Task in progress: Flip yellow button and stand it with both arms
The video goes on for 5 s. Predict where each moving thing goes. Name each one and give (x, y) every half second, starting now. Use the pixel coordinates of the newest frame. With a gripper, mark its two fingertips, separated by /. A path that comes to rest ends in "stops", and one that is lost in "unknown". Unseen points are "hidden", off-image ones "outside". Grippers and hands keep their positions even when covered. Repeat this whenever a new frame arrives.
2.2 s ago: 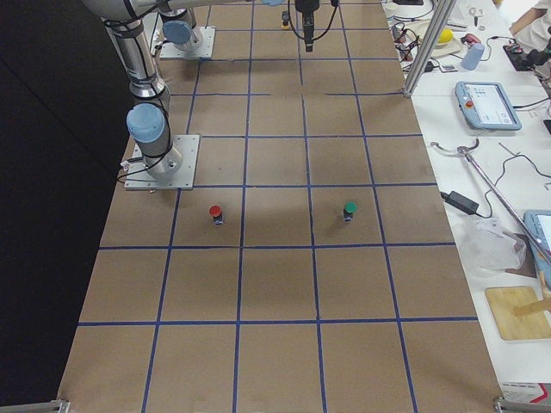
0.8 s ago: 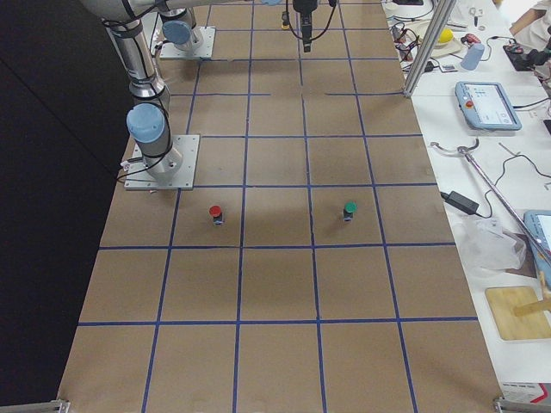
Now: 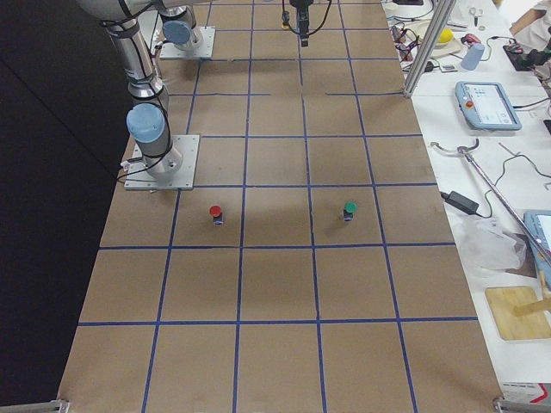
robot's left gripper: outside outside outside outside outside outside/(299, 8) (287, 7)/(292, 15) (284, 10)/(290, 18) (283, 16)/(285, 19) (289, 11)/(291, 14) (300, 6)/(305, 5)

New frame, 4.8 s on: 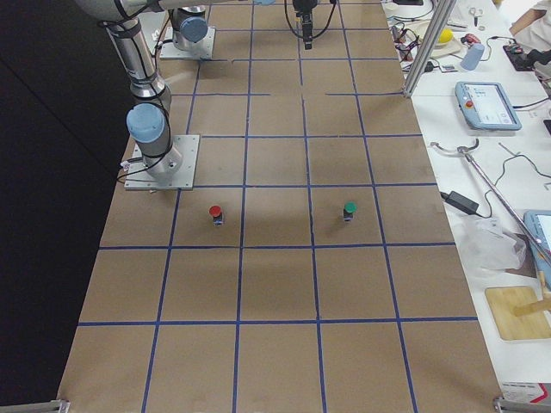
robot's left gripper: (296, 8)/(300, 9) (306, 4)/(311, 2) (313, 0)/outside outside outside outside outside outside outside outside outside
robot's right gripper: (308, 31)/(309, 49) (308, 32)/(303, 56) (317, 12)/(305, 40) outside/(308, 14) outside/(308, 14) outside/(309, 11) outside/(310, 10) outside/(312, 1) outside outside (317, 0)/(314, 13)

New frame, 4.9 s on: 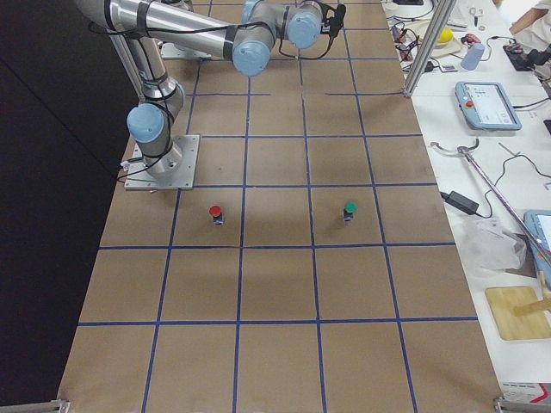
yellow push button: hidden hidden (284, 90) (279, 125) (281, 155) (283, 185) (284, 199) (285, 205) (285, 210) stops
robot's left gripper: outside (292, 3)/(309, 0) outside/(301, 0) outside outside stops
robot's right gripper: outside/(314, 7) (309, 34)/(307, 46) (289, 84)/(291, 94) (286, 124)/(287, 134) (288, 166)/(286, 175) (289, 186)/(283, 193) (295, 207)/(288, 214) (293, 210)/(286, 216) (292, 210)/(285, 217) (296, 203)/(282, 216) (303, 180)/(288, 197)

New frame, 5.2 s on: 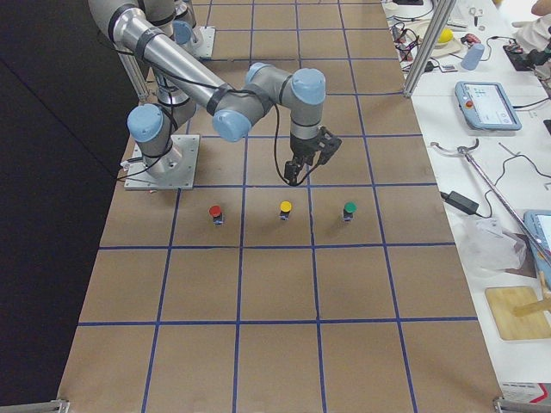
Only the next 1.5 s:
robot's right gripper: (309, 166)/(293, 184) (324, 99)/(317, 117) (307, 47)/(309, 64) (300, 42)/(304, 59)

